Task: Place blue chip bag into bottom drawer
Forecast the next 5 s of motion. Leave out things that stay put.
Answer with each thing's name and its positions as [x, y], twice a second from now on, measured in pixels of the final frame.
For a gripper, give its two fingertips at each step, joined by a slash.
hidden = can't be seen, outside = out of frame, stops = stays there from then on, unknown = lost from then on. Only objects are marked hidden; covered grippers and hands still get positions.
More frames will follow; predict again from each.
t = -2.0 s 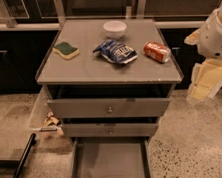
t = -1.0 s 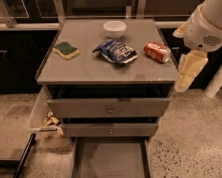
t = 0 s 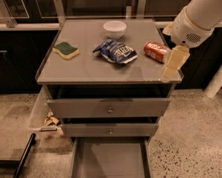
blue chip bag: [116, 52] [116, 52] [116, 52] [116, 52] [116, 52] [116, 52] [116, 52] [116, 51] [117, 50] [117, 48] [115, 46]
robot gripper: [165, 80]/[163, 32] [151, 70]/[156, 28] [141, 65]/[151, 27] [133, 64]/[146, 29] [127, 62]/[143, 30] [120, 59]/[135, 31] [112, 55]/[128, 32] [110, 55]/[123, 35] [108, 55]/[119, 39] [109, 52]/[117, 40] [111, 49]/[116, 43]

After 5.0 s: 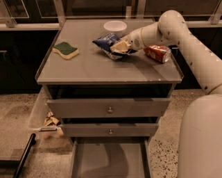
blue chip bag: [115, 46] [115, 47] [116, 47] [121, 46] [127, 44] [134, 49] [142, 57] [147, 64] [145, 66] [141, 73] [132, 90]
robot gripper: [111, 49]/[116, 43] [112, 49]/[116, 44] [113, 50]/[117, 44] [120, 48]/[125, 41] [127, 48]/[132, 38] [136, 55]/[141, 42] [146, 65]/[150, 48] [152, 71]/[155, 53] [150, 73]/[153, 55] [146, 80]/[148, 62] [137, 97]/[139, 80]

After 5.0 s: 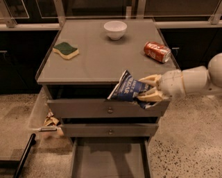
blue chip bag: [132, 90] [134, 107] [134, 124] [132, 139] [130, 155] [129, 155] [127, 155] [123, 157] [121, 158] [118, 156] [113, 156]
robot gripper: [137, 97]/[139, 80] [140, 115]/[141, 98] [139, 131]/[140, 115] [136, 146]/[137, 131] [133, 162]/[134, 148] [131, 161]/[133, 148] [130, 161]/[131, 148] [125, 163]/[126, 151] [123, 164]/[125, 152] [120, 162]/[121, 151] [116, 161]/[117, 151]

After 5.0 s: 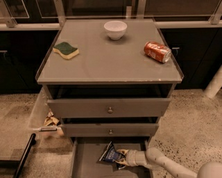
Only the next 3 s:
blue chip bag: [113, 156] [113, 156] [113, 156] [113, 159] [114, 160] stops
robot gripper: [116, 161]/[117, 151] [116, 161]/[117, 151] [116, 161]/[117, 151] [115, 164]/[116, 152] [117, 169]/[119, 147] [121, 174]/[125, 142] [129, 174]/[131, 139]

